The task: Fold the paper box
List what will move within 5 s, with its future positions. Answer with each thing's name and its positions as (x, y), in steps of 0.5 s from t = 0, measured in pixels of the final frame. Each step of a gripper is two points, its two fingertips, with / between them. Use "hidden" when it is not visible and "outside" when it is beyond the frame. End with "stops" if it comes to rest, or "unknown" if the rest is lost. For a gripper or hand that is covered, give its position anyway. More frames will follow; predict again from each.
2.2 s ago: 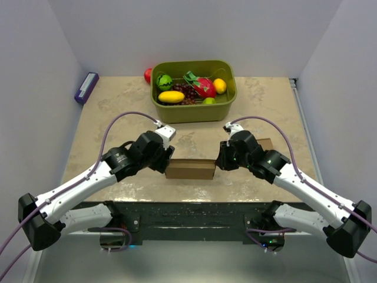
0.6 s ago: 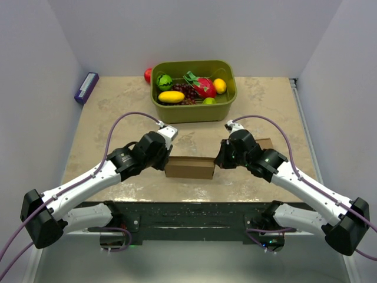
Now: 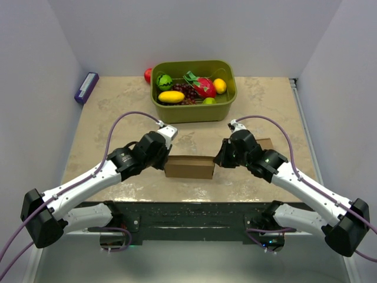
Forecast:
long brown cardboard box: (190, 167) (190, 166) (191, 166) (192, 166) (193, 166) (194, 166) (195, 166) (197, 164) (199, 163) stops
robot's left gripper: (164, 158)/(167, 160) (165, 158)/(167, 159) (165, 157)/(168, 159) (167, 157)/(169, 159) (163, 156)/(172, 161) (163, 155)/(170, 159) (169, 158)/(170, 158) (172, 155)/(172, 155) (174, 151)/(174, 151) stops
robot's right gripper: (214, 160)/(214, 160) (215, 158)/(215, 158) (215, 158)/(215, 158) (218, 159)/(218, 159) (219, 159)/(219, 159) (220, 159)/(220, 159) (221, 159)/(221, 159) (223, 159)/(223, 159) (224, 159)/(224, 159) (225, 160)/(225, 160) (222, 160)/(228, 160)

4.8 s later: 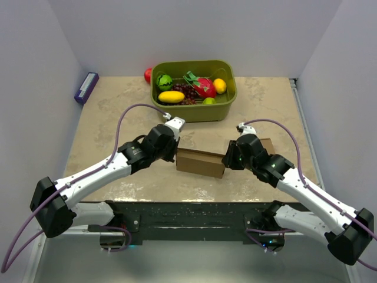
robot's left gripper: (176, 151)/(176, 151) (177, 152)/(177, 152) (177, 151)/(177, 151) (180, 147)/(180, 147) (181, 146)/(181, 146) (180, 149)/(180, 149) (180, 149)/(180, 149) (180, 150)/(180, 150) (175, 148)/(185, 153) (175, 137)/(185, 141) (175, 138)/(183, 141)

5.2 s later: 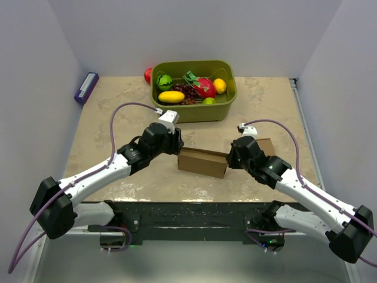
long brown cardboard box: (203, 163) (200, 166) (197, 170) (196, 167) (197, 168) (197, 168) (197, 168) (197, 168) (197, 170) stops
robot's left gripper: (174, 140)/(183, 143) (176, 142)/(183, 144) (173, 152)/(178, 154) (173, 148)/(179, 150) (169, 133)/(179, 136) (162, 145)/(174, 148) (161, 153)/(173, 154) (162, 156)/(174, 156) (165, 158)/(176, 158) (165, 161)/(175, 161) (163, 168)/(174, 168)
robot's right gripper: (227, 158)/(228, 158) (224, 158)/(229, 158) (219, 163)/(229, 163) (215, 164)/(228, 164) (216, 158)/(231, 155) (216, 152)/(231, 151) (213, 151)/(227, 152) (216, 152)/(224, 153) (219, 154)/(223, 154) stops

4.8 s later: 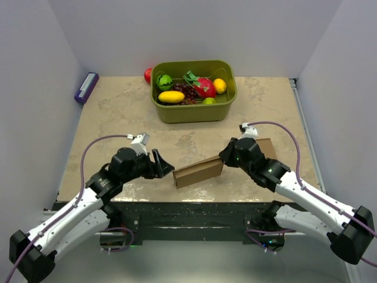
robot's left gripper: (162, 167)/(173, 167) (167, 171)/(176, 168) (171, 173)/(179, 167) (176, 174)/(180, 171) (168, 165)/(179, 166) (162, 164)/(176, 169) (148, 133)/(164, 136) (146, 127)/(162, 130) (150, 125)/(164, 130) (173, 153)/(183, 159) (180, 158)/(189, 164)
robot's right gripper: (220, 154)/(222, 154) (220, 154)/(222, 154) (220, 154)/(222, 154) (220, 154)/(222, 154) (220, 154)/(225, 155) (226, 159)/(238, 160) (212, 190)/(219, 189) (188, 199)/(194, 196) (185, 195)/(190, 193) (185, 193)/(191, 191) (185, 190)/(191, 188)

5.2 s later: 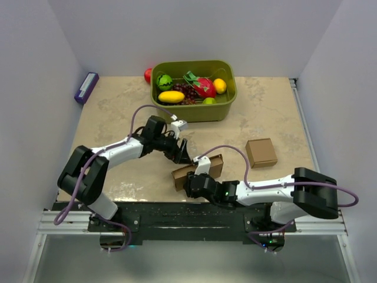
robot's left gripper: (183, 155)/(191, 162) (186, 148)/(194, 155) (168, 121)/(180, 127) (151, 119)/(167, 123) (153, 151)/(168, 151) (159, 151)/(173, 151) (160, 152)/(173, 153) (163, 152)/(174, 155) (164, 154)/(174, 157) (164, 154)/(174, 158) (169, 154)/(176, 158)
robot's right gripper: (184, 186)/(189, 185) (178, 177)/(184, 176) (169, 179)/(181, 173) (179, 143)/(194, 140) (216, 150)/(229, 152) (218, 154)/(230, 157) (223, 153)/(233, 155) (223, 157)/(229, 157) (218, 162)/(222, 162) (221, 160)/(225, 160) (221, 160)/(224, 160)

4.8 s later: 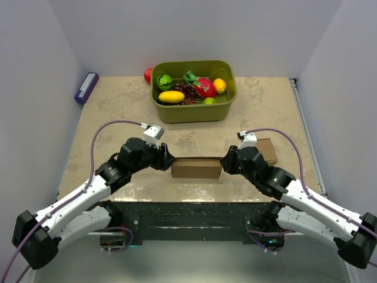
long brown cardboard box: (196, 167) (196, 167) (197, 167) (200, 166) (202, 167) (204, 167) (204, 167) (205, 166) (204, 167) (202, 166) (195, 163)
robot's left gripper: (168, 155)/(176, 158) (169, 156)/(175, 159) (172, 157)/(175, 158) (175, 158)/(175, 158) (179, 159)/(179, 159) (180, 159)/(180, 159) (181, 158)/(181, 158) (182, 157)/(182, 157) (184, 159)/(184, 159) (179, 152)/(179, 152) (174, 145)/(174, 145)
robot's right gripper: (221, 160)/(224, 160) (221, 159)/(223, 159) (221, 157)/(223, 157) (224, 156)/(224, 156) (227, 156)/(227, 156) (228, 159)/(228, 159) (229, 160)/(229, 160) (229, 161)/(229, 161) (232, 164)/(232, 164) (225, 162)/(225, 162) (220, 160)/(220, 160)

